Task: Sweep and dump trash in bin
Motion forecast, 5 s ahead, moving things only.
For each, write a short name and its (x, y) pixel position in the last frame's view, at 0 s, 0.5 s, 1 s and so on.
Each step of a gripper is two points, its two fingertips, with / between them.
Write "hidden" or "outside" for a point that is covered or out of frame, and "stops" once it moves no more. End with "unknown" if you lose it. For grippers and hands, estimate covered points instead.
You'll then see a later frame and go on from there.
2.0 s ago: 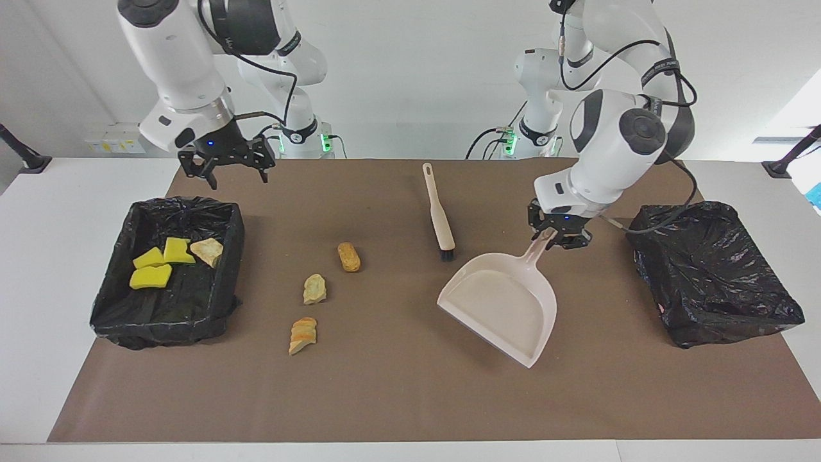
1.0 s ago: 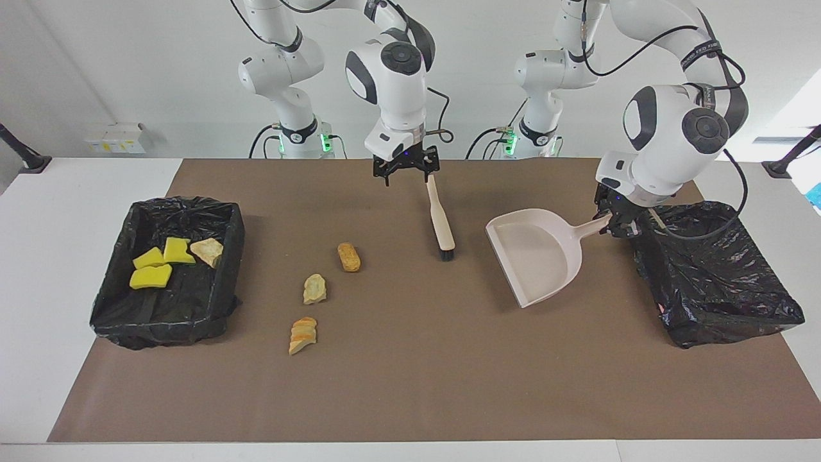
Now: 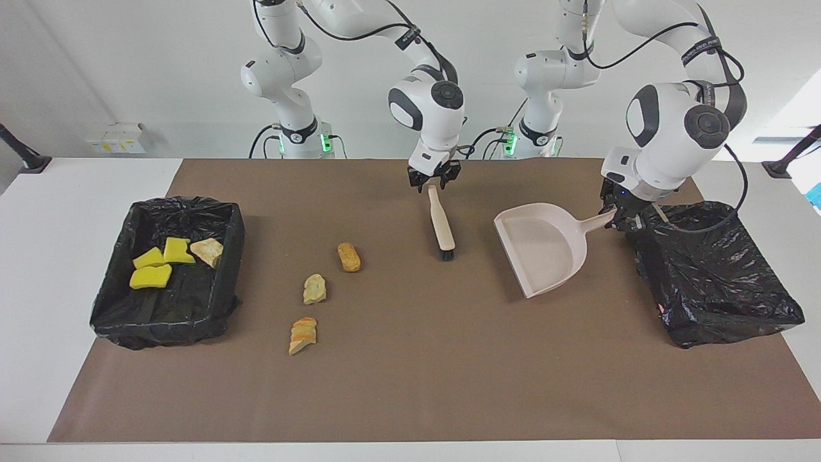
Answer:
pink dustpan: (546, 246) (548, 251) (548, 252) (515, 256) (482, 260) (451, 265) (436, 266) stops
beige hand brush: (439, 213) (439, 213) (431, 212) (370, 235) (316, 262) (288, 297) (308, 296) (336, 287) (375, 273) (401, 258) (350, 247)
pale yellow bread chunk: (314, 289) (314, 289) (314, 289) (314, 289) (314, 289) (314, 289) (325, 281) (344, 274) (368, 268) (379, 271) (381, 273)
golden croissant piece: (303, 335) (303, 335) (303, 335) (303, 335) (303, 335) (306, 333) (333, 320) (358, 310) (394, 300) (431, 288) (433, 282)
robot's left gripper: (603, 216)/(609, 227) (604, 219)/(611, 230) (605, 220)/(611, 231) (586, 225)/(592, 235) (524, 222)/(531, 231) (486, 220)/(495, 228) (470, 218)/(479, 225) stops
robot's right gripper: (420, 191)/(441, 188) (425, 191)/(440, 188) (420, 185)/(428, 184) (367, 187)/(376, 187) (300, 233)/(310, 233) (251, 273)/(261, 271) (294, 260)/(304, 258) (319, 253)/(328, 250) (356, 242)/(365, 239) (398, 225)/(407, 221) (347, 205)/(357, 204)

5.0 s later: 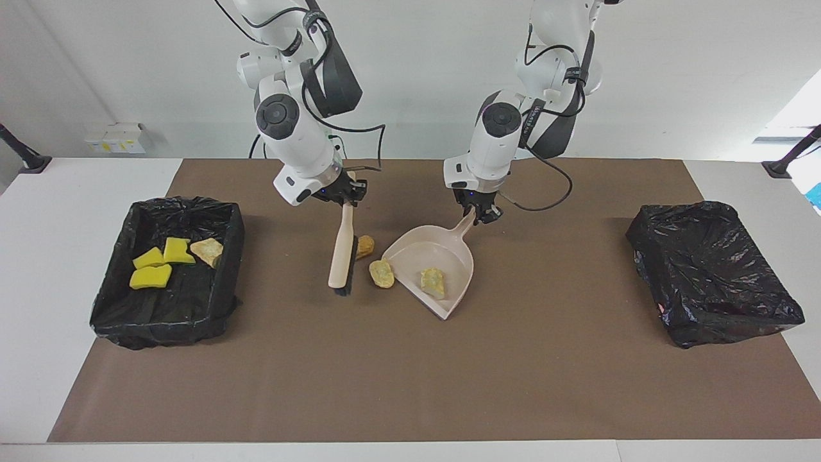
pink dustpan: (431, 264) (428, 245) (427, 245) (427, 245) (427, 251) (428, 253) (428, 253) (435, 258) (447, 266) (474, 274) (529, 276)
beige hand brush: (343, 246) (327, 223) (354, 221) (387, 226) (410, 220) (361, 249) (387, 254) (401, 230) (392, 215) (390, 208) (404, 200)
brown nugget: (359, 248) (359, 248) (364, 250) (408, 248) (446, 239) (446, 240) (446, 240) (445, 240) (452, 245) (475, 253) (522, 257)
pale yellow bread chunk: (381, 273) (384, 272) (384, 272) (399, 276) (398, 275) (398, 276) (415, 269) (431, 266) (443, 277) (469, 289) (525, 295)
golden croissant piece: (432, 282) (423, 262) (421, 261) (425, 263) (443, 264) (445, 263) (448, 263) (456, 261) (467, 264) (493, 271) (544, 272)
robot's left gripper: (466, 217)/(475, 224) (475, 210)/(481, 219) (475, 211)/(480, 220) (474, 211)/(480, 220) (473, 213)/(480, 221) (472, 213)/(480, 222) (472, 214)/(480, 222) (475, 216)/(483, 224) (484, 220)/(493, 227) (499, 224)/(509, 231) (545, 222)/(557, 227)
robot's right gripper: (345, 204)/(355, 204) (344, 186)/(352, 189) (363, 187)/(372, 188) (374, 198)/(382, 196) (398, 182)/(406, 179) (344, 215)/(353, 212) (351, 237)/(360, 233) (382, 198)/(390, 193) (367, 181)/(376, 177) (371, 176)/(380, 176) (406, 167)/(415, 167)

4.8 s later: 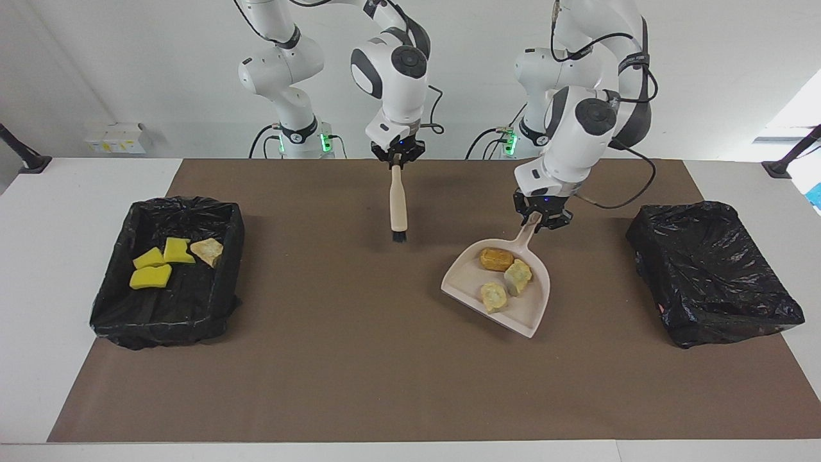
pink dustpan: (499, 280) (584, 270) (668, 257) (744, 233) (771, 221) (785, 221) (782, 224) (766, 223) (720, 222) (627, 247) (528, 278)
beige hand brush: (398, 200) (416, 201) (430, 200) stops
brown nugget: (496, 259) (568, 253) (641, 243) (712, 220) (732, 215) (732, 235) (703, 258) (692, 279) (696, 286) stops
pale yellow bread chunk: (494, 296) (581, 292) (669, 283) (741, 256) (748, 252) (750, 284) stops
golden croissant piece: (517, 276) (595, 266) (672, 253) (747, 228) (767, 219) (763, 235) (729, 285) (713, 309) stops
robot's left gripper: (525, 225)/(536, 231) (587, 214)/(600, 218) (657, 196)/(670, 198) (728, 169)/(742, 171) (771, 156)/(788, 156) (793, 155)/(812, 156) (797, 158)/(817, 160) outside (741, 150)/(759, 154) (644, 172)/(660, 176) (515, 211)/(528, 213)
robot's right gripper: (391, 168)/(400, 168) (420, 173)/(428, 173) (422, 174)/(432, 174) (409, 166)/(440, 166) (366, 165)/(401, 162) (277, 179)/(318, 170) (208, 179)/(254, 171) (195, 179)/(242, 175) (178, 179)/(225, 177) (182, 176)/(228, 174) (187, 175)/(233, 175)

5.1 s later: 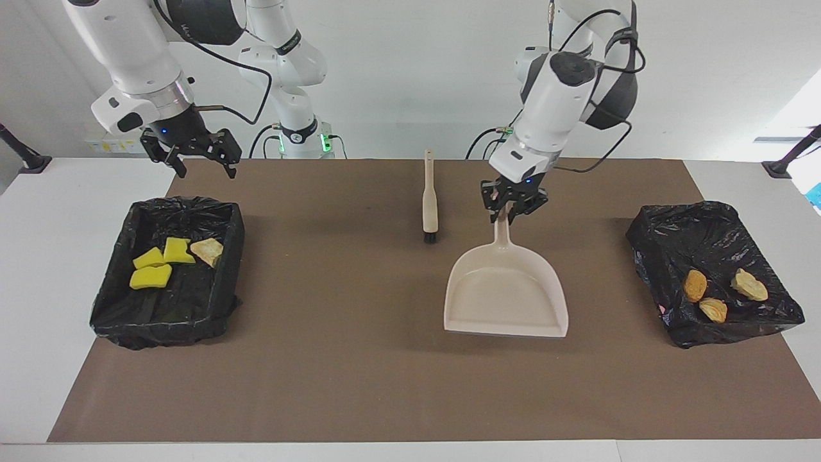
pink dustpan: (505, 285) (446, 303) (428, 306) stops
robot's left gripper: (495, 221)/(509, 222) (436, 245)/(449, 246) (425, 251)/(437, 253) (421, 252)/(433, 253) (420, 252)/(442, 254) (452, 242)/(488, 240) (526, 233)/(561, 227) (586, 218)/(620, 214) (622, 203)/(659, 200) (637, 167)/(679, 165) (639, 170)/(680, 167)

